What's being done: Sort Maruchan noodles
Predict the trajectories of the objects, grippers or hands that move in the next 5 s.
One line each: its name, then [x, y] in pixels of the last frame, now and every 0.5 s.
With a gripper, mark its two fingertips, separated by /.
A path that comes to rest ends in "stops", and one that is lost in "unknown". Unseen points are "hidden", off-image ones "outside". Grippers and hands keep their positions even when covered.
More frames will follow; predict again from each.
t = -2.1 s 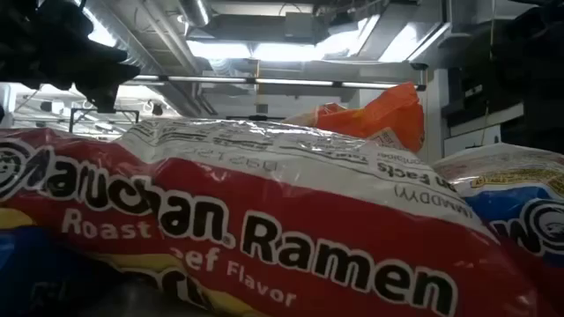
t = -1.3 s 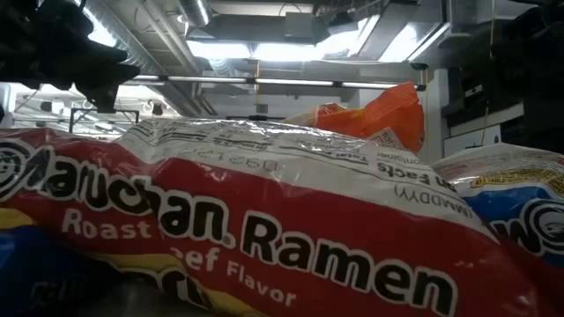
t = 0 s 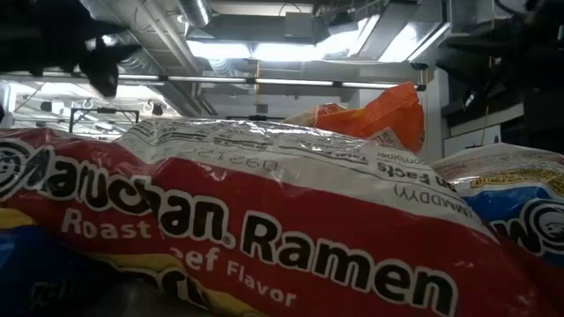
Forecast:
robot's left gripper: [142, 38]/[131, 22] outside outside outside [171, 7]/outside [142, 113]/[148, 96] [137, 180]/[147, 164] [131, 189]/[142, 172] [137, 204]/[147, 183] [147, 204]/[152, 192] [156, 190]/[157, 188]
robot's right gripper: [444, 41]/[436, 58] [434, 63]/[433, 78] [434, 62]/[433, 77] [437, 52]/[435, 67] [431, 62]/[431, 93] [430, 64]/[430, 100] [430, 64]/[430, 100] [430, 65]/[430, 100] [430, 64]/[430, 100] [429, 72]/[430, 106] [429, 72]/[431, 107]

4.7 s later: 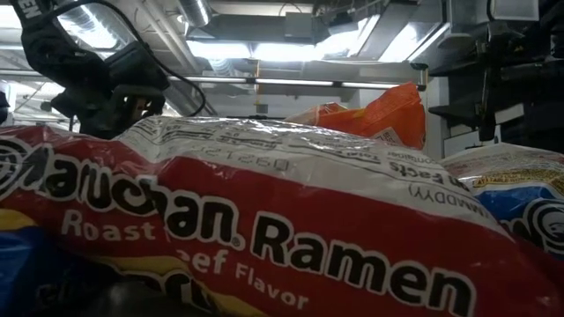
orange ramen packet: hidden hidden [151, 132] [181, 112] [210, 92] [204, 115] [213, 131] hidden hidden hidden hidden
robot's left gripper: [149, 198]/[151, 195] [162, 177]/[163, 175] [169, 116]/[170, 114] [204, 53]/[204, 51] [206, 74]/[206, 72] [210, 97]/[210, 96] [228, 109]/[228, 108] [236, 143]/[237, 142] [230, 161]/[236, 156] [230, 155]/[238, 149] [235, 134]/[242, 128]

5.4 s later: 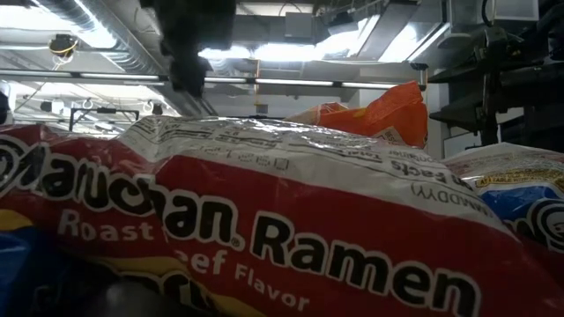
orange and yellow ramen packet: hidden hidden hidden hidden hidden hidden hidden [144, 123] [192, 101] [207, 109] hidden
robot's left gripper: [196, 92]/[195, 76] [144, 106]/[124, 82] [159, 132]/[117, 96] [160, 192]/[114, 163] [107, 205]/[50, 176] [86, 199]/[81, 197] [125, 150]/[125, 149] [157, 97]/[157, 97] [200, 80]/[200, 80] [209, 92]/[209, 92] [220, 128]/[220, 128]

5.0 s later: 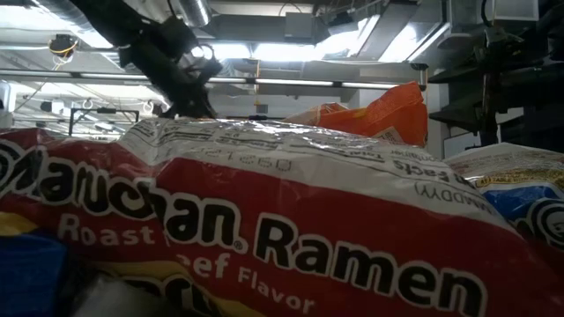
red roast beef ramen packet: [273, 228] [273, 228] [273, 228] [273, 228] [273, 228] [273, 228] [273, 228] [273, 228] [273, 228] [278, 228] [290, 227]
robot's left gripper: [220, 128]/[220, 128] [215, 160]/[217, 159] [210, 166]/[218, 160] [207, 142]/[215, 137] [212, 145]/[218, 143] [210, 187]/[216, 187] [229, 132]/[236, 129] [249, 29]/[247, 13] [195, 5]/outside [173, 58]/outside [145, 168]/[163, 105]

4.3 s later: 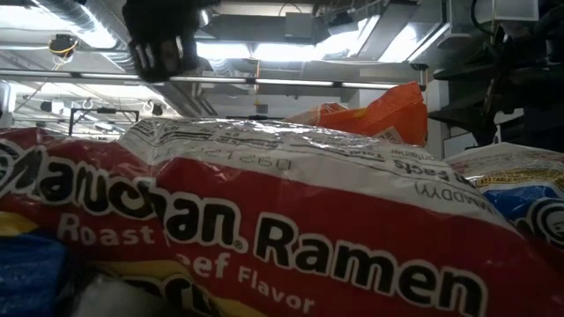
red roast beef ramen packet: [273, 228] [286, 228] [298, 227] [293, 221] [287, 214] [204, 182] [175, 177] [165, 181] [155, 185] [148, 186] [141, 188]
orange and yellow ramen packet: [358, 136] [360, 136] [361, 137] [361, 134] [361, 132] [333, 142] [324, 147] [322, 151] stops
blue and yellow ramen packet: [23, 258] [19, 258] [16, 257] [21, 250] [25, 244] [21, 239] [23, 238] [28, 238] [32, 238] stops
blue and white ramen packet: hidden hidden hidden hidden hidden [264, 222] [254, 220] [241, 219] [234, 217] stops
robot's left gripper: outside [142, 139]/[154, 69] [172, 209]/[195, 154] [212, 220]/[230, 187] [248, 148]/[248, 147] [229, 96]/[229, 96] [204, 124]/[206, 118] [189, 133]/[185, 112] [179, 157]/[164, 130] [178, 155]/[158, 125] [170, 170]/[147, 143]

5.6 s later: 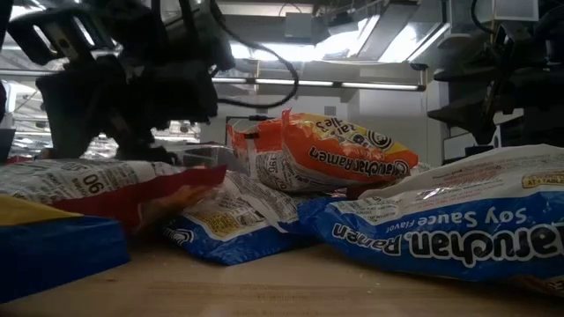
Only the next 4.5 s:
red roast beef ramen packet: [101, 198] [97, 201] [123, 95] [261, 70] [295, 88] [322, 105] hidden hidden hidden hidden
robot's left gripper: [102, 201]/[66, 160] [77, 186]/[76, 185] [150, 93]/[150, 93] [230, 65]/[230, 65] [279, 70]/[279, 70] [310, 110]/[310, 110] [308, 148]/[308, 148] [305, 166]/[307, 164] [312, 130]/[317, 126] outside

